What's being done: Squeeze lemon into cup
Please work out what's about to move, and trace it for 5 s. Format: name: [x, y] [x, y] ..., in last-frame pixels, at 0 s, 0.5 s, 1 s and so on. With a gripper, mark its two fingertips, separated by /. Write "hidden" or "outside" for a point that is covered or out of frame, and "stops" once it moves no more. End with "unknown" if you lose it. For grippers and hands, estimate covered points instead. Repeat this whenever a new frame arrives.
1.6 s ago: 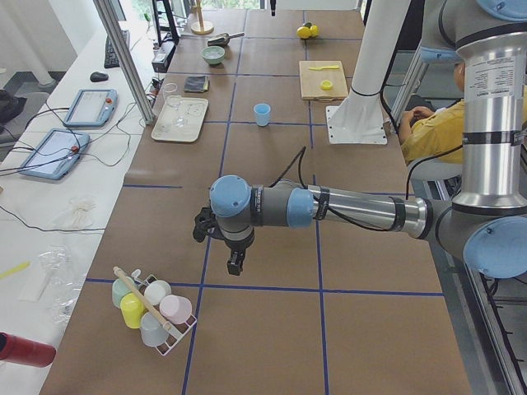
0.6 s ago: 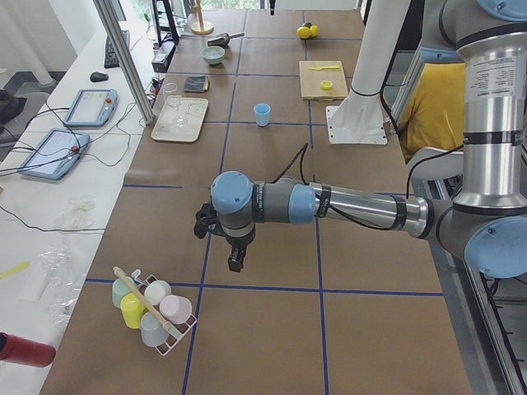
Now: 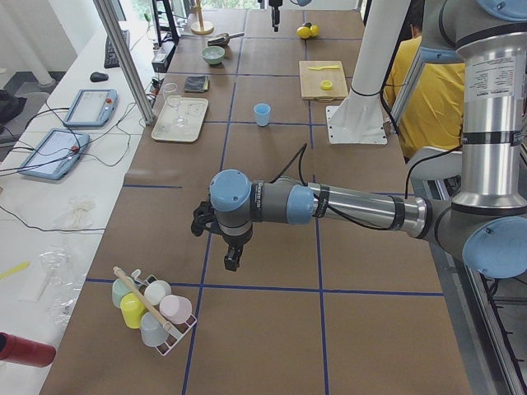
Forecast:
yellow lemon slice: [326, 84] [326, 84] [326, 84] [326, 84] [326, 84] [326, 84] [326, 84] [326, 84] [326, 82] [324, 78] [315, 78]
robot's left gripper: [236, 265]/[245, 236] [236, 263]/[246, 235] [233, 256]/[244, 228] stops
robot's right gripper: [275, 33]/[273, 29] [294, 57]/[293, 52] [316, 76]/[315, 68] [326, 85]/[324, 76] [325, 91]/[324, 82] [324, 91]/[324, 82] [324, 90]/[324, 83] [324, 90]/[324, 84] [323, 88]/[323, 84] [321, 83]/[321, 79] [316, 81]/[316, 78]

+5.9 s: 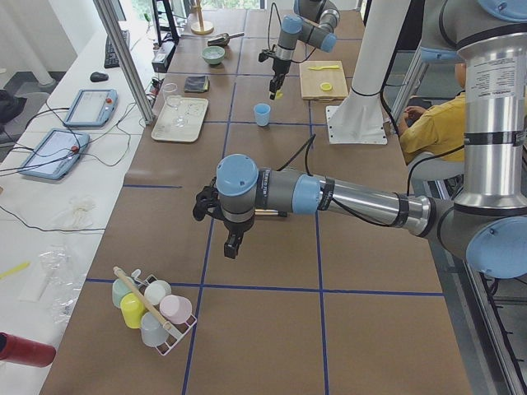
yellow lemon slice: [278, 95] [272, 100] [266, 105] hidden hidden hidden hidden hidden hidden hidden hidden
metal muddler with black tip: [260, 212] [260, 212] [260, 212] [260, 212] [260, 212] [260, 212] [260, 212] [260, 212] [260, 208] [259, 197] [257, 183]
robot's left gripper: [234, 253]/[245, 225] [235, 252]/[245, 224] [235, 251]/[246, 223] [232, 247]/[244, 220] [227, 234]/[237, 209] [235, 222]/[240, 201] [247, 221]/[249, 202] [250, 223]/[252, 208] [253, 222]/[255, 209] [254, 215]/[255, 209] [250, 186]/[252, 180]
robot's right gripper: [272, 101]/[275, 98] [260, 109]/[263, 105] [258, 111]/[262, 107] [257, 111]/[263, 105] [253, 93]/[261, 87] [255, 71]/[262, 65] [258, 68]/[264, 62] stops

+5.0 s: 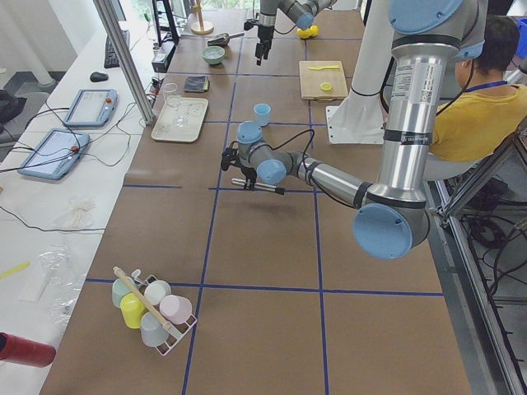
metal muddler with black tip: [258, 186] [252, 147] [246, 109] [246, 88] [248, 73] [248, 79] [249, 85] [251, 86] [254, 87] [257, 89] [257, 92]
robot's left gripper: [251, 191]/[253, 185] [238, 139]/[241, 133] [236, 103]/[240, 98] [240, 84]/[244, 80] [241, 73]/[244, 68] [240, 77]/[244, 73] [243, 83]/[245, 79] [245, 85]/[247, 81] [246, 86]/[249, 83] [251, 87]/[253, 83] [252, 89]/[254, 85]
robot's right gripper: [258, 67]/[264, 62] [259, 67]/[265, 61] [258, 66]/[264, 60] [258, 64]/[264, 59] [258, 59]/[265, 53] [258, 51]/[263, 45] stops

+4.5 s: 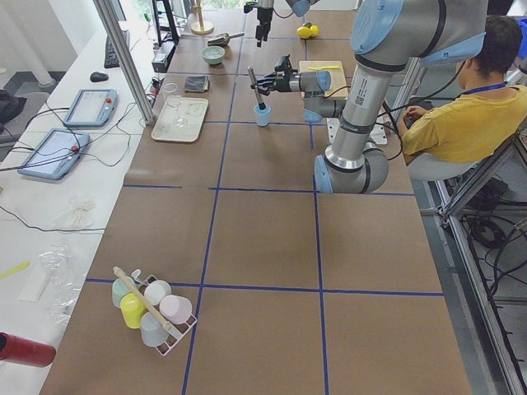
metal muddler with black tip: [257, 89] [257, 92] [258, 96] [258, 94] [260, 85] [262, 77] [263, 73] [262, 77] [258, 110] [253, 142] [251, 173]
robot's left gripper: [251, 87]/[253, 83] [251, 89]/[254, 86] [252, 96]/[254, 93] [253, 98]/[255, 95] [254, 99]/[256, 95] [256, 79]/[258, 76] [256, 60]/[259, 57] [256, 71]/[259, 67] [243, 93]/[247, 89] [239, 131]/[243, 127] [245, 183]/[247, 178]
robot's right gripper: [258, 49]/[264, 44] [259, 49]/[264, 43] [259, 49]/[264, 44] [259, 49]/[264, 44] [258, 49]/[264, 43] [258, 48]/[264, 43] [258, 47]/[264, 42] [258, 46]/[264, 41] [259, 46]/[264, 41] [259, 45]/[265, 40] [259, 34]/[262, 29]

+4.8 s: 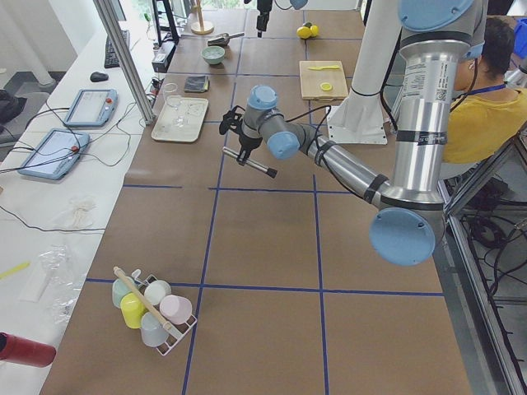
metal muddler with black tip: [249, 162] [253, 191] [257, 220] [257, 217] [258, 217] [260, 217] [260, 217] [260, 216] [260, 216] [260, 216] hidden
robot's left gripper: [241, 162]/[244, 157] [250, 212]/[251, 206] [249, 226]/[250, 220] [249, 223]/[250, 218] [253, 223]/[254, 217] [253, 223]/[254, 217] [254, 220]/[254, 214] [254, 220]/[254, 214] [252, 222]/[255, 204] [246, 210]/[252, 190] [242, 247]/[252, 224]
robot's right gripper: [259, 40]/[263, 34] [260, 27]/[263, 22] [263, 26]/[264, 21] [263, 26]/[264, 21] [263, 26]/[264, 20] [264, 26]/[264, 20] [264, 26]/[264, 20] [263, 25]/[264, 20] [264, 25]/[265, 20] [262, 21]/[263, 16] [262, 16]/[262, 10]

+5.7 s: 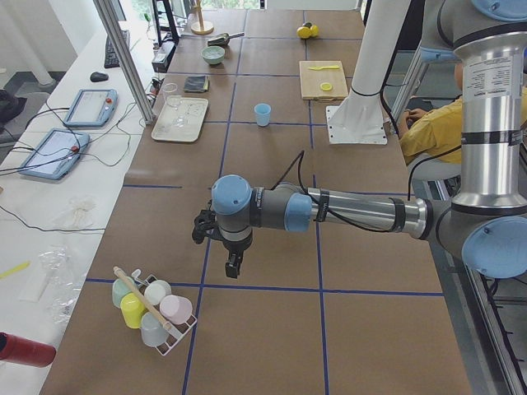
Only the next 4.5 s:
robot's left gripper: [236, 273]/[244, 245] [222, 271]/[232, 243] [224, 264]/[235, 236] [220, 273]/[231, 245] [226, 276]/[236, 247] [234, 286]/[242, 257] [247, 291]/[252, 260] stops

